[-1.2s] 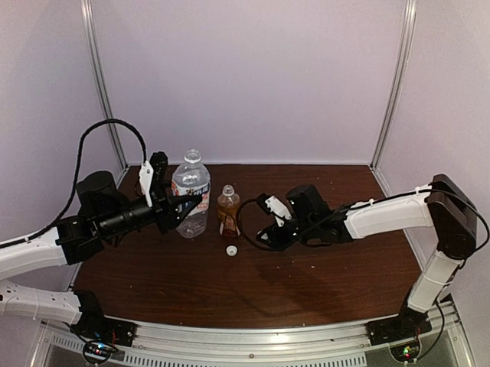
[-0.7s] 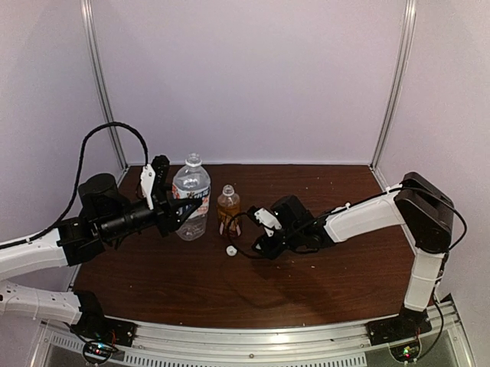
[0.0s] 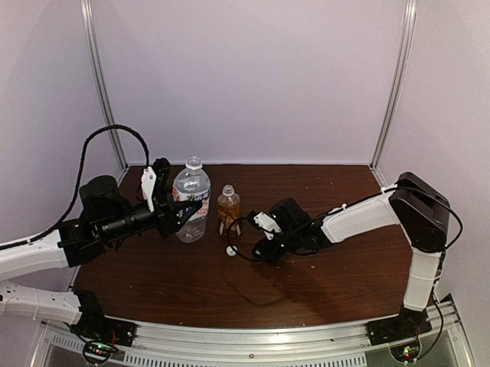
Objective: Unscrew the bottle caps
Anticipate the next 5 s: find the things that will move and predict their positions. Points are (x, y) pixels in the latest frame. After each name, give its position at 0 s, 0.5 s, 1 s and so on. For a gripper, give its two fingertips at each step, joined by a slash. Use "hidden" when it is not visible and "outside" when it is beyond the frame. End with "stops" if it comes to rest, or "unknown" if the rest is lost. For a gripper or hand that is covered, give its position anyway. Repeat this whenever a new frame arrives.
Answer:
clear plastic water bottle: (191, 200) (194, 202) (205, 211) (214, 217) (219, 220) (243, 208) (270, 194) (265, 203) (262, 210) (264, 212) (266, 214)
robot's left gripper: (191, 192)/(200, 202) (193, 194)/(202, 204) (206, 204)/(213, 217) (219, 211)/(223, 225) (222, 211)/(226, 225) (214, 195)/(225, 223) (182, 180)/(202, 203) (168, 181)/(192, 200) stops
robot's right gripper: (254, 254)/(263, 246) (250, 232)/(266, 218) (242, 179)/(253, 160) (221, 190)/(229, 173) (219, 190)/(222, 183) (231, 190)/(235, 183) (269, 166)/(276, 161) (260, 187)/(268, 182) (256, 186)/(264, 182) (259, 192)/(267, 188) (257, 197)/(271, 189)

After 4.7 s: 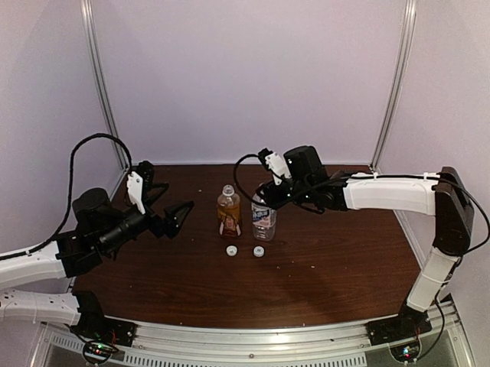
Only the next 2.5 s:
robot's left gripper: (167, 185)/(192, 202) (166, 187)/(191, 203) (159, 186)/(186, 202) (141, 169)/(171, 179) (127, 156)/(157, 165) (126, 162)/(155, 176)
robot's right gripper: (258, 192)/(269, 187) (257, 195)/(276, 185) (266, 182)/(293, 169) (298, 162)/(327, 154) (328, 156)/(357, 152) (336, 159)/(364, 154)

